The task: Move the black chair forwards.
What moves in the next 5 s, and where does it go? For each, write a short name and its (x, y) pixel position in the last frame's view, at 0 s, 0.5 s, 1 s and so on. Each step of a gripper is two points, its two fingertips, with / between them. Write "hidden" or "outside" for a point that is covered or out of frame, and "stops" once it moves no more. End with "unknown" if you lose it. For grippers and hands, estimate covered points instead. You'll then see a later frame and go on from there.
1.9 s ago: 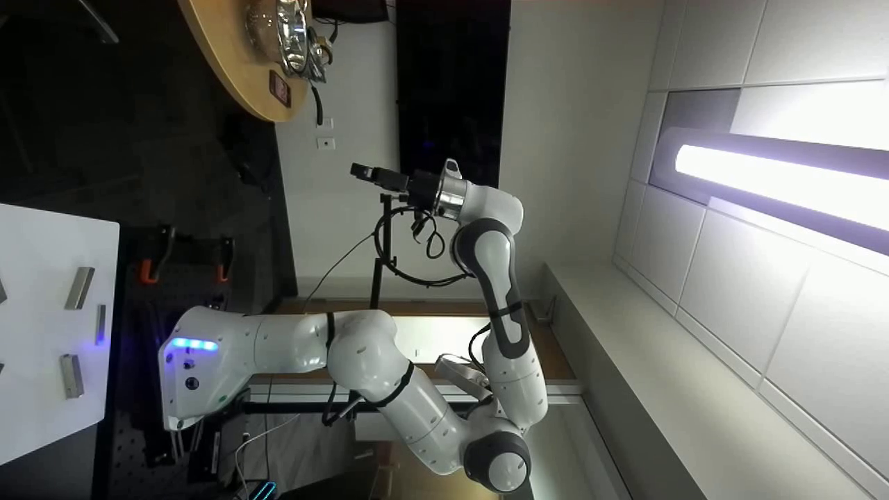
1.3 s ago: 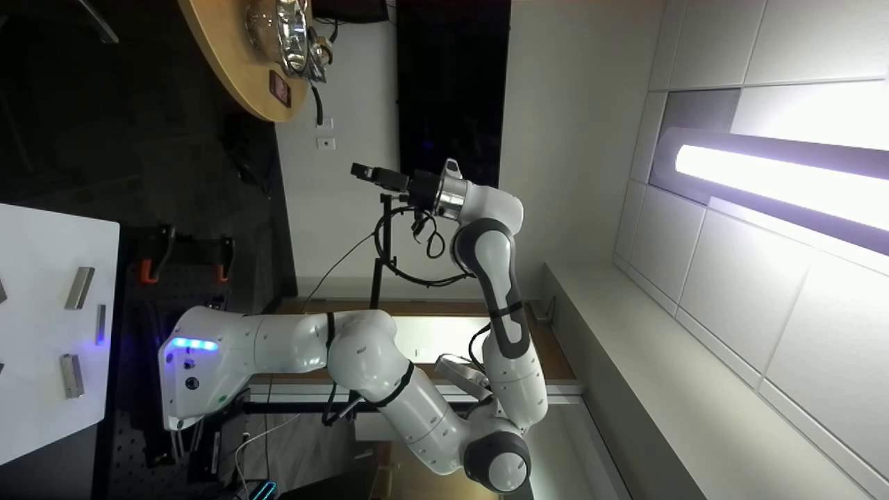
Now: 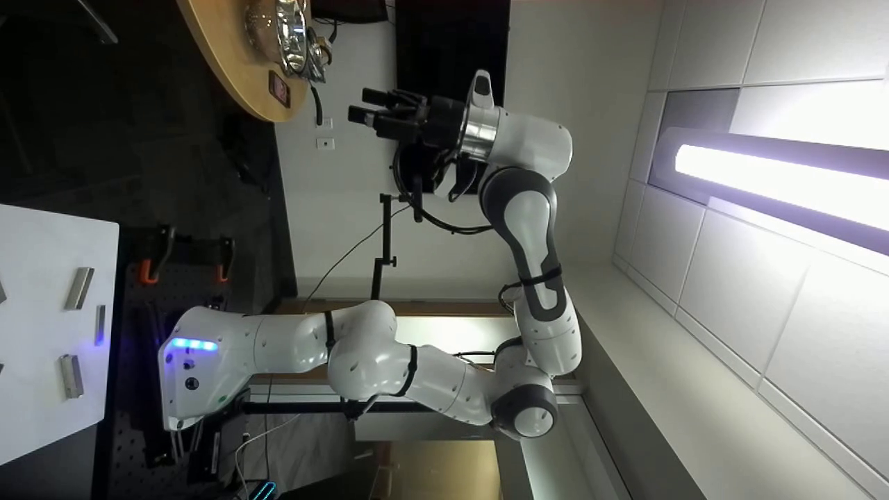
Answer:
gripper: (364, 92)/(351, 110) (334, 44)/(316, 70) outside outside outside outside outside outside outside outside outside

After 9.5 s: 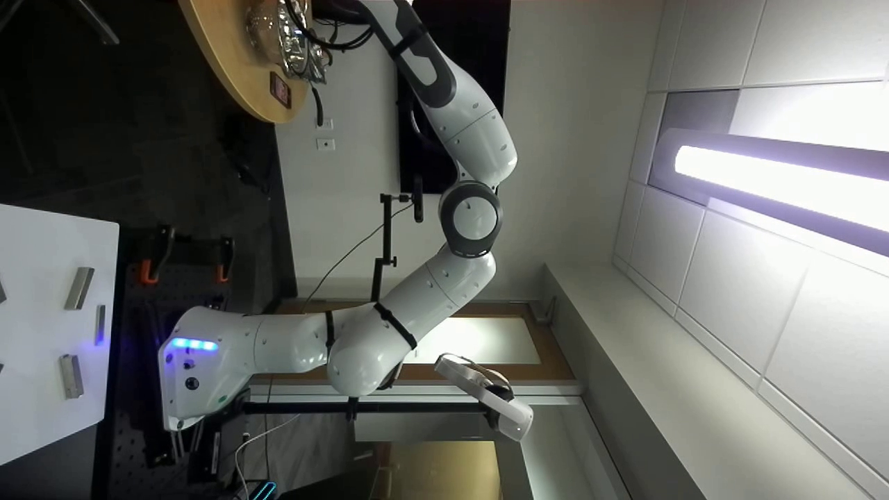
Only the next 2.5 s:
gripper: outside outside outside outside (390, 36)/outside (396, 105)/(391, 67)

